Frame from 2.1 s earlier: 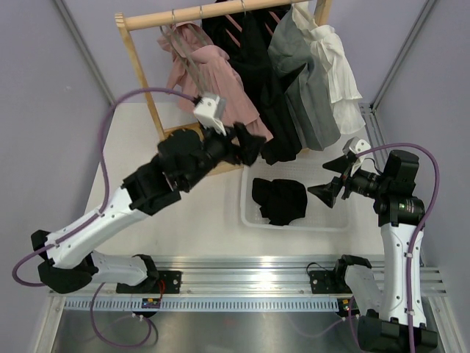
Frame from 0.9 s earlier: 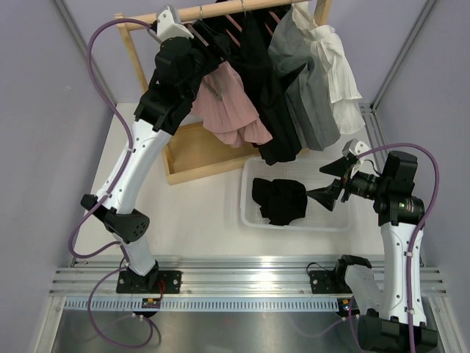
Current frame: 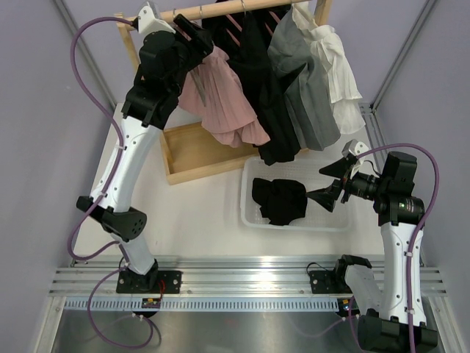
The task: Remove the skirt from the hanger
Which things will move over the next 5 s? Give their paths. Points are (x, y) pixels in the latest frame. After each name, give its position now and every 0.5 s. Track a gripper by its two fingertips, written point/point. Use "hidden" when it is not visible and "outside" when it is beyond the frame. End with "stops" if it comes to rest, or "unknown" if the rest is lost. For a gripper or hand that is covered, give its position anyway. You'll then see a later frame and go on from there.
pink pleated skirt: (219, 93) (220, 93) (221, 92) (227, 90) (234, 89) (233, 90) (230, 89) (235, 96) (248, 116) (249, 145) (238, 174)
grey hanger: (205, 53) (205, 53) (207, 52) (210, 49) (214, 46) (214, 45) (213, 42) (214, 50) (223, 71) (224, 100) (218, 129)
grey hanger: (187, 64) (192, 62) (196, 61) (198, 60) (198, 60) (197, 61) (196, 62) (192, 62) (186, 63) stops
robot's left gripper: (190, 45)/(207, 31) (194, 39)/(208, 28) (199, 31)/(208, 25) (203, 30)/(206, 28) (208, 28)/(208, 28) (209, 29)/(210, 29) (208, 25)/(208, 25) (205, 25)/(205, 25) (221, 53)/(222, 53) (223, 82)/(224, 82) (218, 117)/(218, 117)
robot's right gripper: (307, 193)/(319, 171) (307, 194)/(319, 171) (307, 194)/(318, 172) (307, 194)/(318, 172) (307, 194)/(318, 172) (307, 194)/(318, 172) (306, 194)/(318, 173) (306, 194)/(318, 173) (306, 195)/(318, 173) (306, 202)/(315, 177) (289, 195)/(295, 164)

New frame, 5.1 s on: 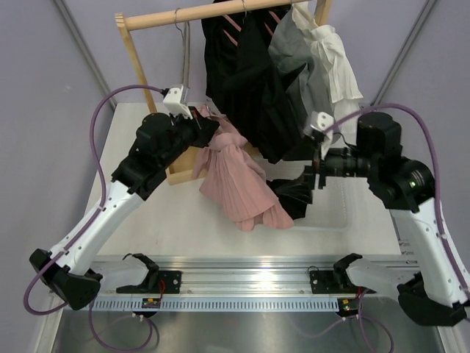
pink pleated skirt: (236, 178) (236, 185) (235, 190) (234, 192) (232, 194) (224, 197) stops
grey hanger: (217, 134) (211, 145) (207, 158) (205, 165) (204, 169) (198, 170) stops
robot's left gripper: (218, 122)/(218, 122) (211, 132)/(212, 132) (205, 145)/(205, 145) (197, 153)/(198, 153) (199, 154)/(199, 154) (190, 156)/(190, 156) (191, 157)/(191, 157) (191, 157)/(192, 157) (193, 160)/(194, 160) stops
robot's right gripper: (275, 188)/(281, 158) (227, 179)/(238, 165) (239, 170)/(239, 170) (237, 175)/(237, 175) (238, 179)/(239, 177) (238, 208)/(237, 186) (209, 188)/(215, 167) (205, 182)/(210, 172) (198, 174)/(204, 163) (194, 184)/(205, 164) (201, 170)/(201, 170)

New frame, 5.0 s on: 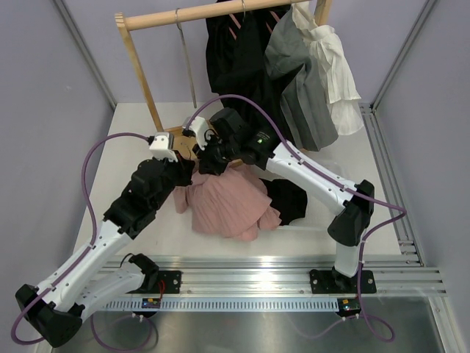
pink pleated skirt: (225, 199) (225, 197) (224, 200) (223, 203) (223, 204) (223, 204) (223, 203) (214, 195) (206, 201) (201, 204) (201, 206)
grey hanger: (197, 172) (197, 173) (196, 177) (195, 182) (195, 182) (195, 182) (195, 182) (185, 179) (183, 183) (180, 185) (179, 185)
robot's left gripper: (193, 161)/(193, 161) (193, 160)/(194, 160) (194, 162)/(194, 162) (193, 171)/(193, 171) (193, 171)/(193, 171) (192, 171)/(193, 171) (191, 171)/(191, 171) (175, 163)/(175, 163) (171, 167)/(171, 167) (168, 168)/(169, 168) (165, 166)/(166, 166)
robot's right gripper: (201, 171)/(201, 171) (202, 169)/(202, 169) (203, 171)/(203, 170) (199, 177)/(200, 173) (197, 182)/(203, 167) (199, 183)/(203, 173) (201, 177)/(201, 177) (233, 174)/(233, 174) (242, 189)/(242, 189) (242, 202)/(242, 202) (233, 202)/(233, 202)

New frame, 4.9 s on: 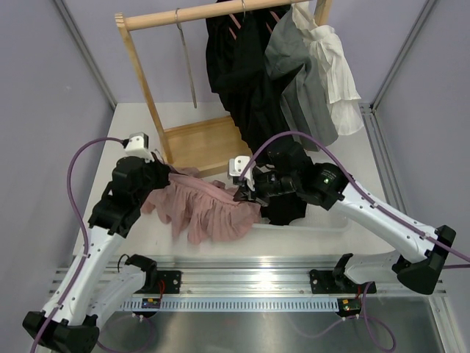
pink pleated skirt: (201, 205) (200, 209) (197, 208) (196, 211) (197, 214) stops
grey hanger: (179, 185) (179, 185) (176, 185) (179, 181) (183, 176) (194, 173) (190, 179) (194, 177) (205, 173) (219, 168) (244, 162)
robot's left gripper: (166, 166)/(167, 166) (168, 166)/(168, 166) (165, 165)/(165, 165) (170, 160)/(170, 160) (173, 161)/(173, 160) (182, 158)/(182, 158) (190, 162)/(190, 162) (189, 164)/(189, 163) (177, 166)/(189, 155) (164, 167)/(183, 161) (172, 178)/(193, 177)
robot's right gripper: (234, 198)/(234, 198) (220, 210)/(220, 210) (220, 220)/(220, 220) (231, 199)/(231, 199) (227, 212)/(226, 197) (244, 195)/(244, 161) (226, 175)/(230, 145) (229, 163)/(229, 163) (235, 162)/(235, 162) (249, 158)/(249, 158) (281, 160)/(281, 160)

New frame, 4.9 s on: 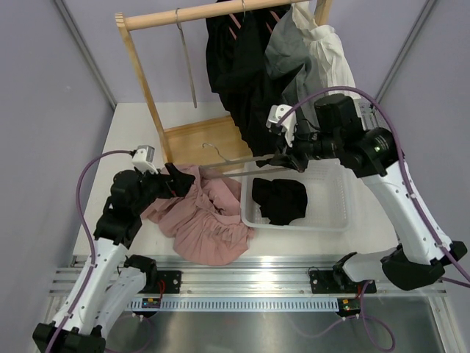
grey hanger: (241, 168) (254, 147) (240, 98) (231, 71) (220, 58) (196, 57) (167, 60) (162, 63) (159, 65) (161, 66) (163, 66)
grey hanger: (187, 63) (187, 63) (187, 63) (187, 63) (187, 63) (185, 63) (164, 64) (154, 67) (152, 68) (154, 68) (156, 68)
robot's left gripper: (172, 176)/(193, 176) (170, 178)/(191, 177) (164, 179)/(186, 178) (163, 180)/(184, 178) (162, 180)/(183, 178) (162, 181)/(183, 178) (161, 181)/(182, 179) (164, 182)/(184, 178) (173, 191)/(194, 182) (183, 181)/(208, 176) (193, 182)/(194, 182)
robot's right gripper: (272, 160)/(272, 160) (288, 146)/(288, 146) (271, 106)/(271, 106) (254, 84)/(254, 84) (242, 77)/(242, 77) (223, 77)/(223, 77) (189, 85)/(189, 85) (177, 95)/(195, 83) (215, 109)/(238, 75) (261, 182)/(270, 152) (272, 192)/(281, 162)

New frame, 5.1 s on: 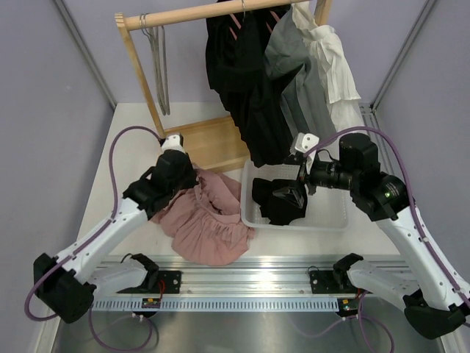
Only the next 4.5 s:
pink pleated skirt: (203, 215) (222, 191) (270, 168) (303, 161) (307, 157) (306, 182) (301, 189) (300, 189) (304, 190) (298, 188)
robot's left gripper: (195, 173)/(195, 173) (235, 143)/(235, 143) (292, 92)/(293, 92) (331, 92)/(331, 93) (325, 70)/(326, 70) (312, 157)/(312, 157) (322, 221)/(322, 222) (327, 228)/(327, 228) (319, 196)/(320, 196) (293, 204)/(298, 204)
robot's right gripper: (274, 191)/(284, 162) (304, 160)/(323, 139) (325, 150)/(347, 136) (337, 150)/(360, 138) (341, 152)/(363, 141) (340, 155)/(362, 144) (339, 158)/(358, 147) (339, 159)/(357, 148) (338, 159)/(357, 149) (337, 165)/(353, 157)

